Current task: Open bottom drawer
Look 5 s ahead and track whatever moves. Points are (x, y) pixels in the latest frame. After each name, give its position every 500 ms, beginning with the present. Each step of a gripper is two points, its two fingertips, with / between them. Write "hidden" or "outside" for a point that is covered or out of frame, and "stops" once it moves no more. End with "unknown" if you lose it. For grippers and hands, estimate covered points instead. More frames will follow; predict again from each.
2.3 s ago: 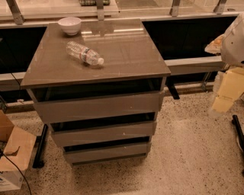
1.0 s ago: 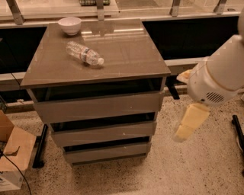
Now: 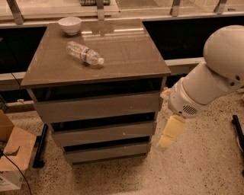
robot gripper with yellow fingers: (161, 149)/(161, 95) (149, 153)/(150, 103) (137, 157)/(140, 111) (130, 160)/(133, 119) (130, 161)/(134, 121) (127, 166)/(135, 129) (126, 171)/(136, 136) (125, 175)/(136, 143) (125, 175)/(136, 145) (122, 173)/(134, 145) (119, 170)/(131, 144)

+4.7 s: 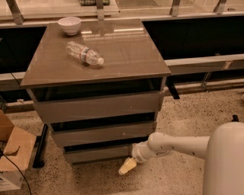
grey drawer: (107, 152) (107, 152) (107, 152) (107, 152) (107, 152) (107, 154) (108, 158) (108, 158) (108, 157) (107, 153) (107, 152)
robot gripper with yellow fingers: (120, 173)/(133, 145) (118, 169)/(130, 143) (116, 165)/(128, 141) (116, 162)/(128, 141) (116, 161)/(127, 141) (117, 159)/(126, 144) (118, 158)/(122, 150) (114, 165)/(118, 156) (112, 177)/(119, 158) (113, 178)/(123, 151) (111, 179)/(124, 147)

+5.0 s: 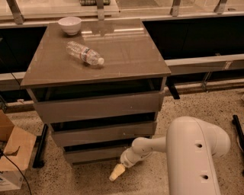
grey drawer: (107, 152) (107, 152) (107, 152) (107, 152) (107, 152) (107, 153) (107, 155) stops
robot gripper with yellow fingers: (111, 179)/(124, 147) (113, 177)/(125, 147) (116, 171)/(126, 147) (118, 167)/(127, 146) (119, 164)/(128, 144) (120, 161)/(128, 145) (124, 155)/(128, 145) (124, 157)/(127, 150) (124, 157)/(125, 151) (123, 158)/(126, 150) (121, 161)/(128, 147)

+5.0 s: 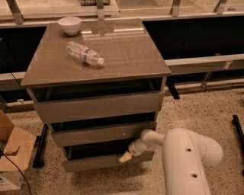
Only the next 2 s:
grey drawer: (108, 157) (108, 157) (108, 157) (108, 160) (109, 164)
robot gripper with yellow fingers: (121, 161)/(128, 147) (120, 166)/(129, 145) (121, 168)/(129, 145) (124, 168)/(128, 153) (125, 174)/(129, 158)

